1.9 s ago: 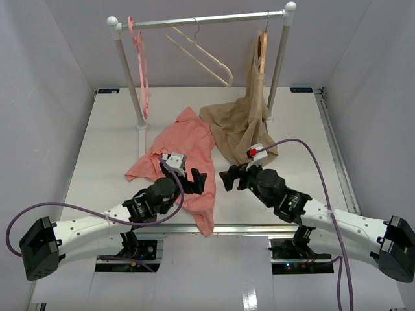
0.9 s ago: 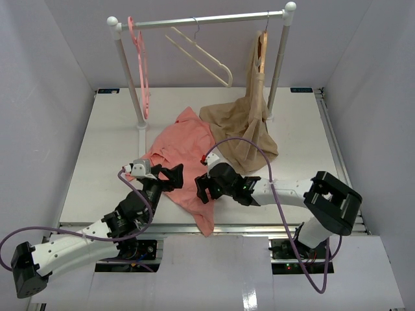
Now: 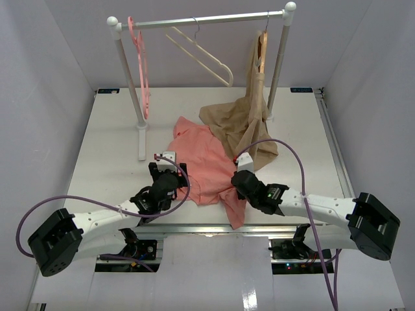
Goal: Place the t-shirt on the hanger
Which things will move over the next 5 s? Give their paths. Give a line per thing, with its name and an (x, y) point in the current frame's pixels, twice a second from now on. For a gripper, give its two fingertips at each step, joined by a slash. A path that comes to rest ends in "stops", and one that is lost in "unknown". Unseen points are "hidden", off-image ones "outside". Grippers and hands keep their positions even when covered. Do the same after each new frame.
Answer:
robot's left gripper: (165, 167)/(184, 168) (170, 170)/(178, 170) (169, 174)/(179, 174) (175, 173)/(175, 173) (176, 153)/(176, 153) (178, 160)/(178, 160) (180, 165)/(180, 165) (183, 167)/(183, 167) (186, 169)/(186, 169) stops
robot's right gripper: (239, 185)/(239, 185) (241, 182)/(242, 182) (243, 181)/(243, 181) (241, 182)/(242, 182) (224, 171)/(234, 167) (208, 157)/(222, 149) (201, 90)/(225, 75) (223, 64)/(243, 51) (213, 70)/(228, 59) (210, 71)/(221, 64) (203, 66)/(211, 61)

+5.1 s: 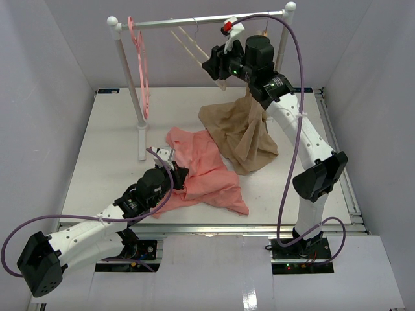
cream hanger with metal hook: (198, 54) (196, 50) (195, 49) (196, 43) (205, 66) (211, 127) (222, 181) (225, 183) (225, 183) (218, 191) (225, 185)
robot's left gripper: (187, 169)/(187, 169) (187, 169)/(187, 169) (187, 169)/(187, 169) (188, 169)/(188, 169) (187, 168)/(187, 168) (185, 160)/(185, 160) (179, 152)/(179, 152) (178, 153)/(178, 153) (176, 150)/(176, 150) stops
robot's right gripper: (203, 65)/(211, 60) (204, 70)/(211, 66) (204, 69)/(204, 69) (209, 67)/(210, 67) (215, 78)/(216, 77) (236, 150)/(236, 150) (240, 196)/(240, 195) (243, 199)/(243, 198) (242, 201)/(242, 200) (238, 203)/(239, 203) (245, 199)/(245, 198)

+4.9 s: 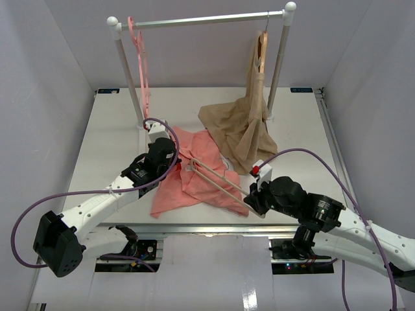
cream hanger with metal hook: (226, 186) (220, 181) (216, 172) (216, 169) (219, 169) (221, 167) (218, 163) (214, 166) (218, 163) (219, 160) (214, 161)
robot's left gripper: (173, 149)/(173, 149) (178, 150)/(178, 150) (179, 150)/(179, 150) (178, 147)/(178, 147) (176, 145)/(176, 145) (175, 144)/(175, 144) (175, 142)/(175, 142) (181, 138)/(181, 138) (180, 139)/(180, 139) (181, 140)/(181, 140) (182, 137)/(182, 137)
robot's right gripper: (245, 199)/(245, 198) (240, 195)/(240, 195) (237, 188)/(238, 188) (236, 187)/(236, 186) (243, 187)/(243, 187) (244, 184)/(245, 184) (242, 181)/(243, 181) (235, 186)/(235, 186) (246, 181)/(247, 181) (247, 179)/(248, 178) (240, 182)/(240, 181)

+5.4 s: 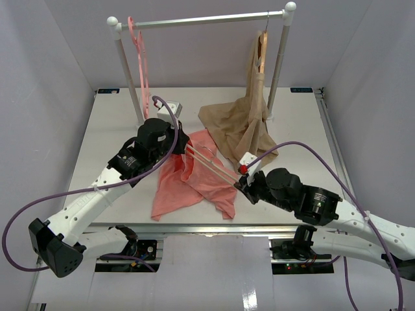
pink t-shirt: (192, 172) (188, 169) (183, 166) (182, 162) (187, 156) (196, 154) (199, 156) (193, 155) (185, 155) (185, 161) (189, 173)
cream hanger with metal hook: (209, 164) (206, 156) (205, 149) (208, 141) (219, 140) (231, 146) (230, 150) (225, 154) (220, 159) (220, 161) (219, 169)
robot's left gripper: (188, 138)/(188, 138) (197, 139)/(197, 139) (204, 142)/(204, 142) (206, 152)/(206, 152) (208, 164)/(214, 172) (183, 143)/(195, 149) (188, 136)/(192, 138) (165, 106)/(165, 106) (176, 98)/(176, 98) (162, 83)/(165, 83) (195, 99)/(195, 99)
robot's right gripper: (234, 184)/(235, 183) (230, 179)/(231, 179) (223, 173)/(223, 173) (225, 170)/(226, 169) (235, 167)/(236, 167) (248, 175)/(249, 174) (243, 179)/(243, 178) (244, 181)/(244, 180) (236, 185)/(236, 184) (241, 184)/(242, 184) (232, 193)/(233, 193)

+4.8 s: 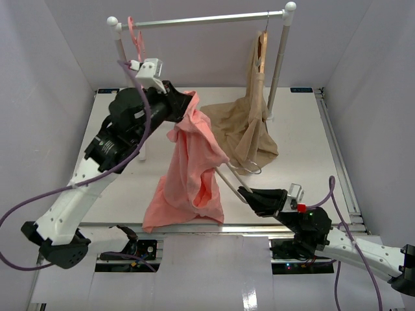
pink t-shirt: (189, 170) (189, 176) (197, 169) (200, 159) (198, 158) (196, 155) (195, 154) (195, 155) (202, 146) (221, 134) (215, 156)
cream hanger with metal hook: (222, 161) (216, 176) (232, 152) (236, 143) (233, 142) (229, 139) (223, 137) (218, 135) (226, 129) (246, 131) (224, 163)
robot's left gripper: (188, 96)/(191, 97) (193, 99)/(200, 100) (175, 108)/(190, 112) (198, 152)/(209, 157) (205, 142)/(214, 146) (216, 152)/(216, 152) (218, 159)/(218, 159) (222, 166)/(222, 166) (224, 176)/(228, 180) (203, 150)/(212, 161) (194, 125)/(202, 143)
robot's right gripper: (238, 188)/(238, 187) (231, 196)/(232, 195) (244, 179)/(244, 178) (245, 172)/(245, 172) (243, 172)/(243, 171) (239, 167)/(240, 167) (236, 163)/(236, 163) (233, 160)/(233, 160) (235, 154)/(235, 154) (253, 164)/(253, 163) (237, 184)/(237, 184)

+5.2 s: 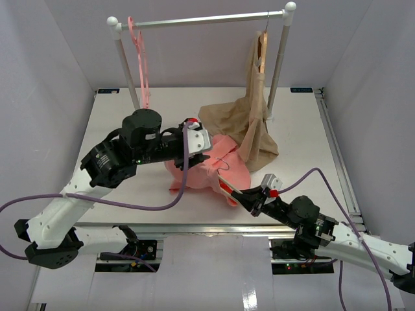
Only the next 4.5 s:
pink t-shirt: (213, 167) (212, 168) (210, 170) (208, 170) (206, 173) (207, 175) (205, 179) (205, 180) (197, 192) (194, 200)
cream hanger with metal hook: (213, 178) (211, 182) (209, 187) (207, 188) (208, 189) (211, 193) (211, 196) (211, 197) (210, 202) (206, 205)
robot's left gripper: (206, 137)/(210, 156) (203, 160)/(204, 177) (200, 176)/(200, 187) (201, 174)/(202, 185) (198, 177)/(200, 191) (200, 188)/(200, 200) (201, 192)/(200, 204) (201, 190)/(200, 202) (189, 191)/(189, 193) (197, 191)/(196, 202)
robot's right gripper: (231, 192)/(232, 191) (230, 197)/(230, 197) (229, 200)/(229, 199) (232, 194)/(232, 193) (235, 198)/(235, 197) (239, 202)/(240, 201) (241, 206)/(241, 205) (242, 206)/(242, 205) (240, 207)/(240, 206) (238, 208)/(238, 207)

